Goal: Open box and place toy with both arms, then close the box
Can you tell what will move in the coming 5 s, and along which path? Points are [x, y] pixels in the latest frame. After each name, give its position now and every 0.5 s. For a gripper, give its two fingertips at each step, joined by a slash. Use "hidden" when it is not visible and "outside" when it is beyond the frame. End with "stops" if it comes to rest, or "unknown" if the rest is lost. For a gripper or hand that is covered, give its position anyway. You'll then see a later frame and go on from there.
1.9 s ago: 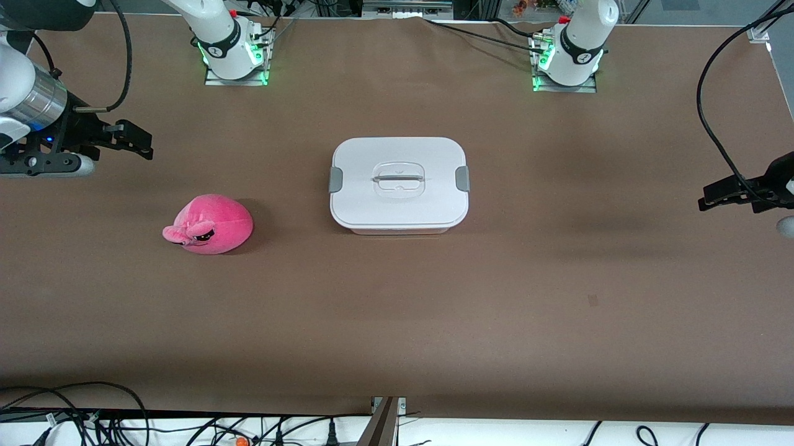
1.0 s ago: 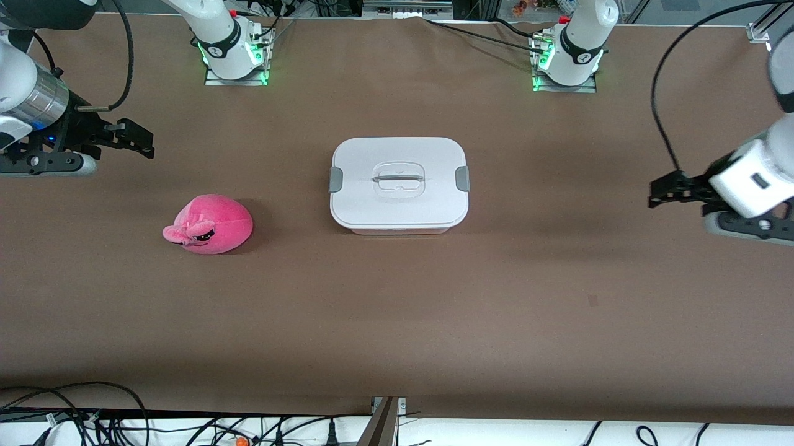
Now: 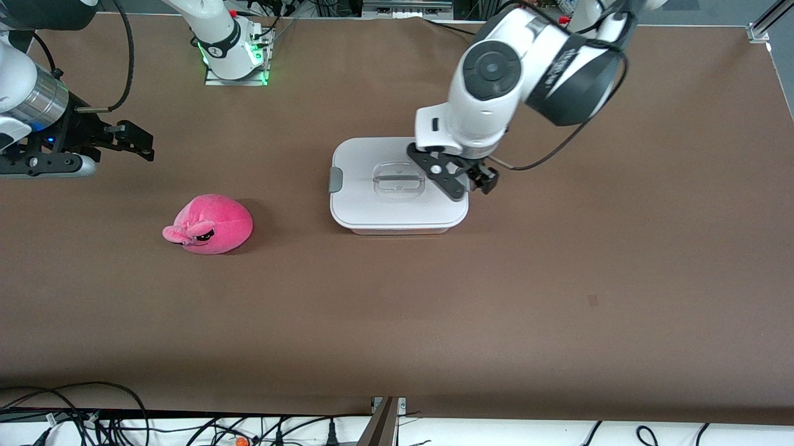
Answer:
white box lid: [399, 182] [399, 182] [399, 182] [399, 182] [399, 182] [407, 179] [416, 175] [480, 195] [585, 215] [661, 223] [677, 224]
robot's left gripper: [445, 156]/[476, 185] [418, 159]/[434, 193] [404, 168]/[414, 201] [403, 167]/[411, 199] [397, 165]/[402, 186] [402, 174]/[403, 178] [411, 162]/[412, 164] [472, 176]/[474, 178] [595, 204]/[596, 207] [686, 214]/[687, 217] [687, 219]/[687, 222]
robot's right gripper: [101, 157]/[150, 157] [101, 158]/[150, 157] [101, 158]/[150, 157] [101, 158]/[150, 157] [101, 158]/[150, 157] [101, 158]/[150, 157] [101, 158]/[150, 158] [101, 159]/[150, 158] [102, 170]/[151, 169] [110, 178]/[157, 177] [133, 193]/[178, 191]

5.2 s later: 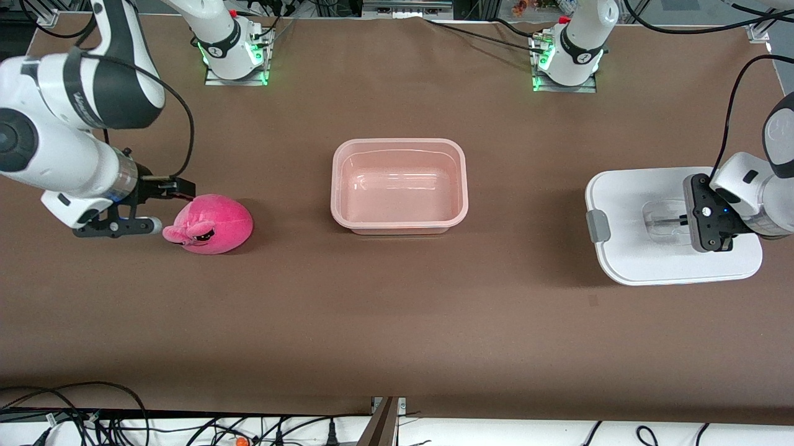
pink plush toy: [211, 224] [211, 224] [211, 224] [211, 224] [210, 225] [209, 227] [211, 228] [242, 208] [276, 194] [309, 187] [342, 181]
robot's right gripper: [145, 198]/[188, 197] [162, 208]/[202, 204] [163, 212]/[200, 206] [170, 215]/[206, 208] [179, 217]/[200, 212] [188, 218]/[191, 217] [187, 219]/[190, 219] [220, 197]/[223, 196] [275, 180]/[278, 178] [327, 164]/[329, 161] [349, 164]/[350, 161]

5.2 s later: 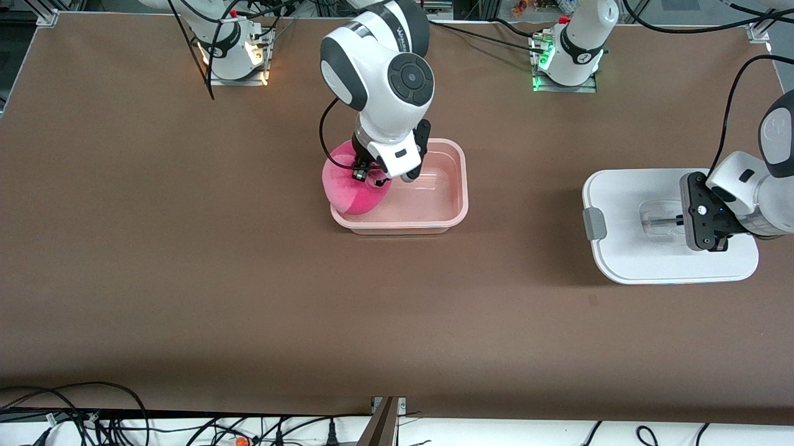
white box lid: [670, 225] [670, 225] [670, 225] [670, 225] [670, 225] [661, 225] [607, 221] [514, 205] [447, 191] [416, 182] [407, 181]
pink plush toy: [357, 178] [368, 187] [380, 191] [398, 195] [408, 196] [411, 195] [411, 195] [411, 195] hidden hidden hidden
robot's left gripper: [684, 219]/[684, 222] [684, 219]/[684, 222] [684, 219]/[684, 222] [684, 219]/[684, 222] [683, 219]/[684, 222] [683, 219]/[683, 222] [620, 215]/[620, 218] [523, 197]/[522, 200] [444, 182]/[444, 184] [419, 173]/[419, 176] [411, 172]/[411, 174]
robot's right gripper: [356, 167]/[357, 164] [371, 174]/[372, 171] [379, 184]/[379, 181] [400, 197]/[406, 182] [418, 194]/[437, 171] [404, 206]/[431, 182] [327, 205]/[368, 185] [206, 160]/[254, 147] [132, 145]/[179, 140] [111, 149]/[159, 146] [107, 150]/[154, 148]

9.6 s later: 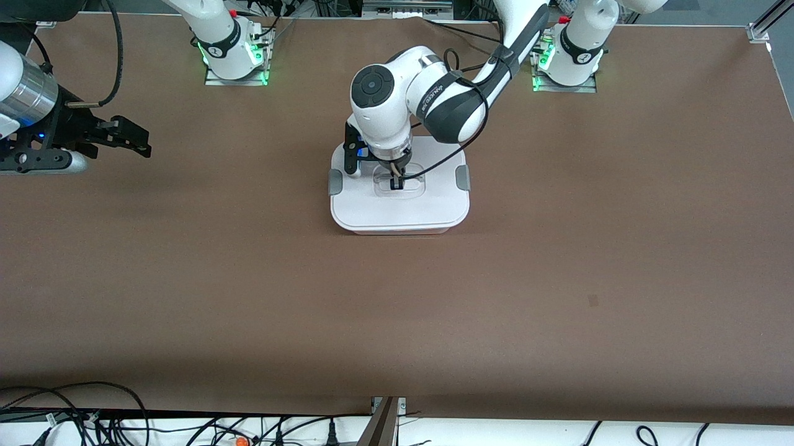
robot's left gripper: [402, 176]/[402, 178] [402, 175]/[402, 178] [402, 176]/[402, 179] [404, 174]/[404, 176] [404, 173]/[404, 175] [404, 164]/[404, 184] [439, 180]/[450, 216] [577, 224]/[616, 260] [679, 212]/[733, 232] [727, 185]/[783, 194] [713, 179]/[766, 179]

